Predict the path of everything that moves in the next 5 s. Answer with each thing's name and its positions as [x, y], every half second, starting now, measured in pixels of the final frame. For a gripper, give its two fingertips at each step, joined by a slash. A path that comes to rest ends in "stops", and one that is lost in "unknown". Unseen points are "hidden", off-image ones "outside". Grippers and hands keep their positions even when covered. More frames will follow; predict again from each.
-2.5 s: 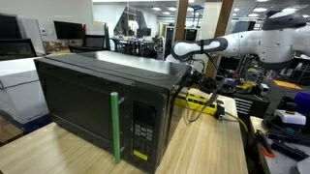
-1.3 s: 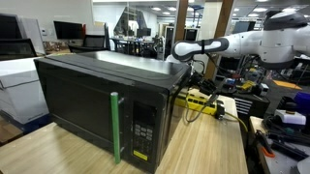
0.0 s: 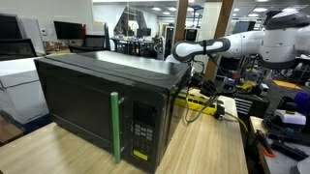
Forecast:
dark grey power cord: [209, 102] [211, 104] [214, 110] [214, 109] [213, 108] [210, 107] stops
robot gripper: [217, 95]/[212, 99] [219, 97]/[213, 101] [217, 100]/[212, 103] [216, 99]/[210, 102] [210, 97]/[204, 99] [202, 95]/[195, 95] [200, 93]/[192, 93] [200, 91]/[190, 92] [199, 89]/[187, 90] [193, 94]/[183, 92] [186, 94]/[176, 91]

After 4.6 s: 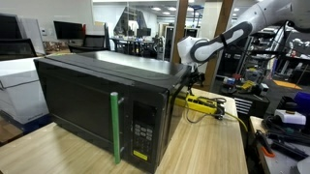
robot gripper: [191, 95]/[182, 92] [185, 94]/[175, 91] [179, 92]/[170, 88] [188, 88]/[178, 84] [191, 92]/[184, 87] [192, 90]/[184, 86] [189, 87]/[180, 84] [188, 81]/[179, 79] [189, 74]/[178, 72] [189, 71]/[178, 69] [189, 70]/[182, 70]

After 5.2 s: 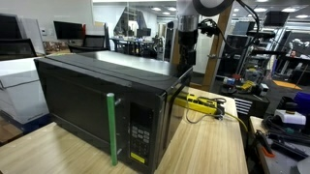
robot gripper: [189, 69]/[183, 71] [193, 66]/[190, 68] [200, 63]/[192, 66] [201, 64]/[192, 68] [201, 67]/[191, 71] [201, 66]/[192, 71] [203, 66]/[196, 70] [205, 65]/[199, 69] [200, 64]/[194, 67] [185, 66]/[174, 68] [184, 65]/[171, 67]

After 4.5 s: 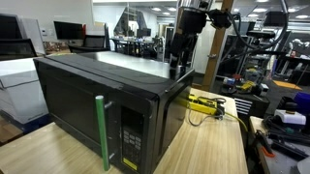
robot gripper: [184, 66]/[173, 68] [184, 65]/[171, 67] [198, 61]/[187, 63] [205, 71]/[197, 68] [209, 81]/[204, 80] [212, 89]/[206, 87] [209, 94]/[202, 96] [206, 95]/[200, 98] stops

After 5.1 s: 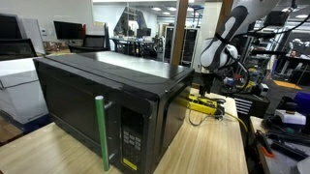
dark grey power cord: [210, 107] [210, 107] [210, 106] [210, 103] [213, 96] [218, 92] [222, 91] [220, 92] [218, 93] [217, 95] [215, 96]
robot gripper: [208, 96]/[201, 98] [207, 97]/[203, 97] [207, 97]/[204, 97] [207, 95]/[204, 95] [210, 84]/[208, 85] [219, 79]/[216, 80] [226, 75]/[224, 77] [226, 78]/[224, 80] [225, 81]/[223, 83] [223, 83]/[221, 85] [222, 84]/[220, 87]

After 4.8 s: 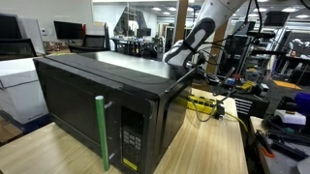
dark grey power cord: [216, 96] [214, 97] [213, 97] [212, 98] [212, 99] stops
robot gripper: [222, 84]/[220, 86] [221, 85]/[219, 88] [220, 87]/[218, 89] [218, 89]/[216, 91] [218, 90]/[216, 92] [217, 90]/[215, 93] stops

